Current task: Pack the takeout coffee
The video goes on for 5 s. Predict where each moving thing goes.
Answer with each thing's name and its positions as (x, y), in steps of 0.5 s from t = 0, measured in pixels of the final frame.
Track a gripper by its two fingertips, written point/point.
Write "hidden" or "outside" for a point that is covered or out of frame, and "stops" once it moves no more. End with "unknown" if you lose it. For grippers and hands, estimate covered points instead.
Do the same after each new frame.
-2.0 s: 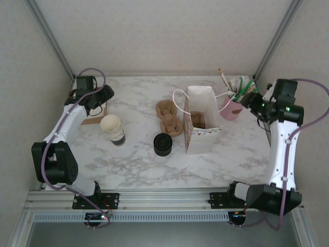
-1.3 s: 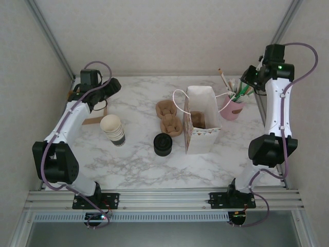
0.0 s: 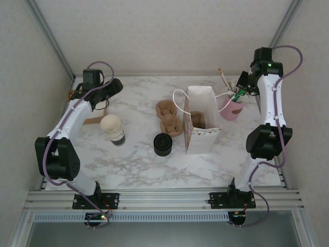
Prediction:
green wrapped straw: (241, 94) (242, 92) (230, 94) (218, 97) (209, 104) (203, 116) (200, 124) stops
robot's left gripper: (109, 92)/(120, 85) (109, 89)/(119, 83) (105, 88)/(116, 82) (98, 90)/(110, 82) (83, 93)/(96, 84) (79, 98)/(90, 90) (81, 105)/(90, 99) (84, 109)/(93, 103) (86, 108)/(91, 105) (86, 104)/(88, 103) (84, 100)/(86, 99)
robot's right gripper: (244, 88)/(244, 88) (256, 81)/(256, 81) (266, 74)/(266, 74) (247, 82)/(247, 82) (222, 94)/(222, 94) (212, 95)/(221, 96) (228, 91)/(244, 95) (231, 98)/(247, 105) (230, 100)/(245, 106) stops

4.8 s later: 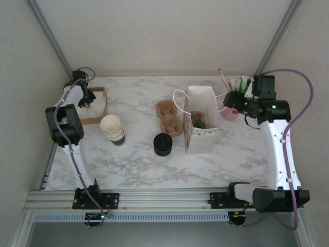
white paper napkin: (87, 105) (86, 102) (84, 91) (102, 64) (155, 64) (198, 81) (210, 97) (208, 101) (206, 105) (205, 107) (204, 107)
robot's left gripper: (85, 103)/(88, 102) (84, 98)/(84, 98) (80, 85)/(80, 85) (99, 58)/(99, 57) (150, 57)/(150, 57) (194, 74)/(194, 74) (206, 90)/(206, 90) (202, 97)/(202, 96) (198, 101)/(201, 100) (199, 96)/(207, 94) (194, 92)/(203, 91)
robot's right gripper: (229, 100)/(244, 107) (228, 100)/(243, 107) (227, 100)/(243, 107) (228, 100)/(244, 107) (233, 101)/(249, 109) (239, 99)/(254, 107) (243, 99)/(258, 107) (234, 94)/(247, 102) (231, 96)/(244, 103) (230, 96)/(242, 103) (218, 98)/(229, 103)

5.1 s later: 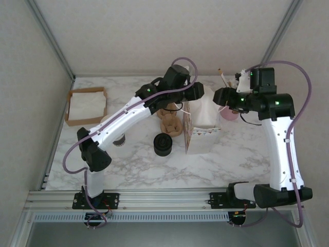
robot's left gripper: (192, 91)/(201, 89) (164, 84)/(173, 82) (157, 87)/(166, 84) (156, 87)/(164, 84) (153, 86)/(163, 82) (125, 82)/(143, 75) (91, 104)/(108, 94) (67, 104)/(83, 89) (62, 132)/(74, 116) (67, 137)/(83, 126) (77, 126)/(94, 118)
robot's right gripper: (216, 98)/(227, 102) (208, 94)/(214, 95) (204, 89)/(208, 89) (200, 103)/(202, 103) (200, 97)/(206, 97) (211, 90)/(231, 92) (231, 107)/(256, 111) (245, 115)/(266, 126) (241, 127)/(256, 140) (238, 129)/(253, 140) (229, 123)/(245, 130)

